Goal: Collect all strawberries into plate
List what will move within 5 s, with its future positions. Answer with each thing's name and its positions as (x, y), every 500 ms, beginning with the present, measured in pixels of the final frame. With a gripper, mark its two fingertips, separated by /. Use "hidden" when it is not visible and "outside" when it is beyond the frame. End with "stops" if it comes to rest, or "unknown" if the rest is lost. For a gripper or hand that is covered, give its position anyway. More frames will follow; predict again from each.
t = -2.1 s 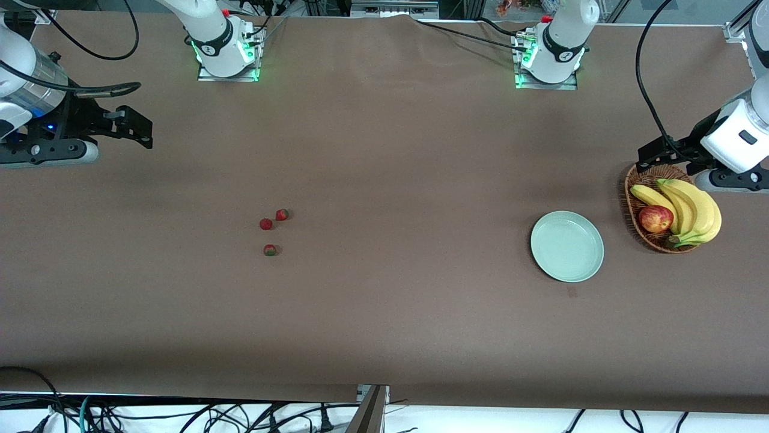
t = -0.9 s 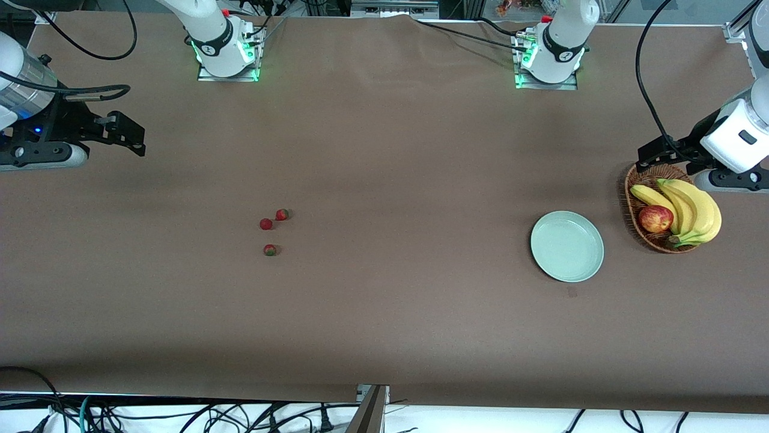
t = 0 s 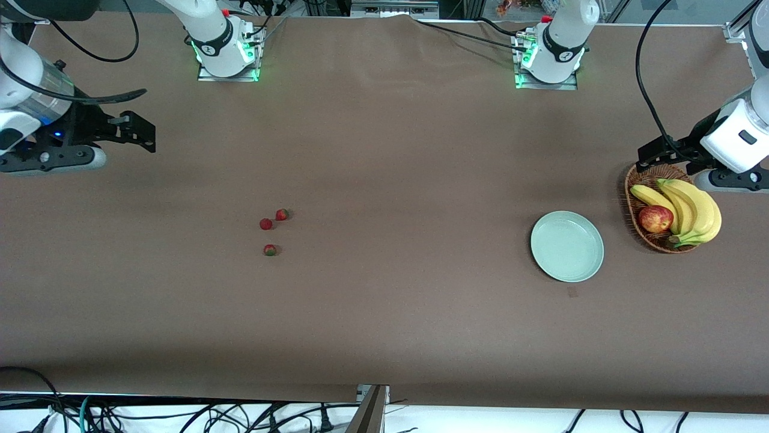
red strawberry: (266, 224) (266, 224) (266, 224) (266, 224) (266, 224) (266, 224) hidden hidden hidden hidden (431, 208)
robot's right gripper: (104, 154)/(153, 149) (149, 172)/(192, 166) (226, 211)/(261, 208) (253, 230)/(283, 228) (251, 226)/(279, 225) (255, 223)/(275, 222) (254, 226)/(266, 226) (255, 227)/(266, 226) (271, 228)/(283, 228) (361, 217)/(372, 220) (425, 210)/(434, 213)

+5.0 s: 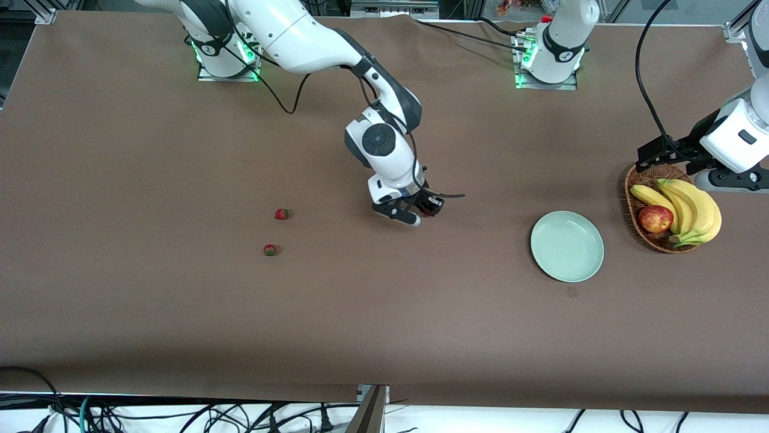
red strawberry: (430, 208) (437, 212) (437, 228) (440, 224) (440, 224) hidden hidden hidden hidden hidden hidden
robot's left gripper: (644, 166)/(693, 168) (644, 166)/(693, 168) (639, 167)/(687, 169) (570, 194)/(612, 193) (470, 229)/(505, 225) (439, 233)/(469, 223) (433, 233)/(461, 221) (431, 231)/(455, 219) (436, 230)/(447, 224) (488, 233)/(501, 232) (562, 246)/(575, 252)
robot's right gripper: (423, 211)/(433, 214) (423, 209)/(439, 215) (378, 218)/(409, 227) (297, 238)/(331, 241) (263, 225)/(292, 226) (266, 217)/(289, 219) (278, 215)/(289, 216) (285, 219)/(296, 220) (307, 217)/(318, 219) (315, 215)/(327, 217) (370, 209)/(381, 213)

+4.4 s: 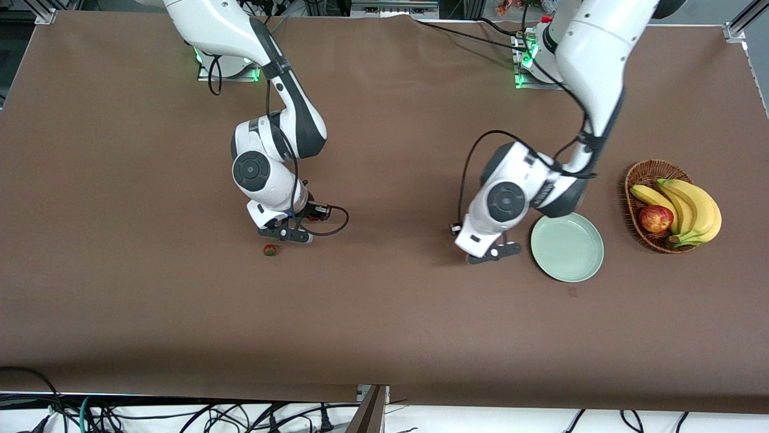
robot's left gripper: (469, 232)/(482, 229) (544, 243)/(557, 248) (561, 245)/(577, 256) (549, 236)/(577, 254) (494, 225)/(527, 226) (425, 224)/(452, 210) (416, 222)/(439, 203) (421, 217)/(431, 208) (432, 219)/(440, 212) (470, 219)/(480, 214) (521, 227)/(533, 226)
robot's right gripper: (310, 216)/(321, 218) (355, 210)/(366, 214) (411, 211)/(421, 216) (419, 206)/(442, 218) (348, 221)/(380, 232) (252, 252)/(287, 252) (250, 248)/(277, 248) (255, 246)/(277, 245) (257, 247)/(277, 247) stops

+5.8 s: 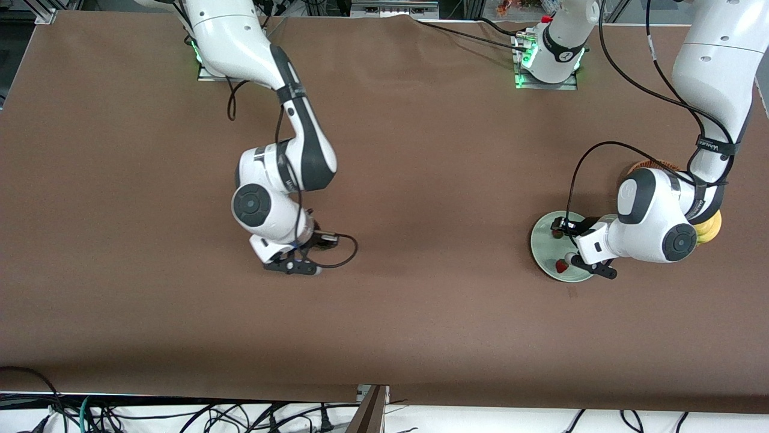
red strawberry: (558, 232) (550, 254) hidden (548, 261) stops
robot's left gripper: (559, 228)/(572, 233) (551, 225)/(580, 236) (536, 224)/(565, 232) (500, 223)/(532, 223) (438, 223)/(465, 209) (419, 209)/(447, 196) (420, 214)/(445, 202) (424, 210)/(435, 204) (436, 214)/(447, 208) (490, 223)/(503, 221) (560, 237)/(572, 242)
robot's right gripper: (317, 244)/(328, 245) (385, 231)/(395, 234) (419, 224)/(431, 228) (378, 228)/(407, 239) (294, 224)/(329, 236) (216, 197)/(254, 206) (173, 166)/(216, 171) (160, 168)/(203, 172) (111, 159)/(156, 162) (101, 161)/(148, 161) (96, 163)/(143, 161)

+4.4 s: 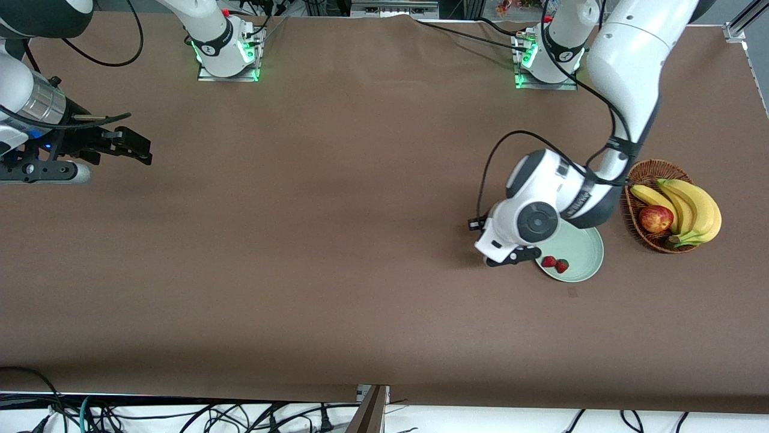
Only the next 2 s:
robot's left gripper: (484, 222)/(497, 219) (552, 236)/(565, 240) (567, 237)/(588, 248) (589, 241)/(629, 259) (647, 196)/(702, 213)
robot's right gripper: (102, 161)/(149, 161) (97, 162)/(144, 161) (89, 170)/(136, 165) stops

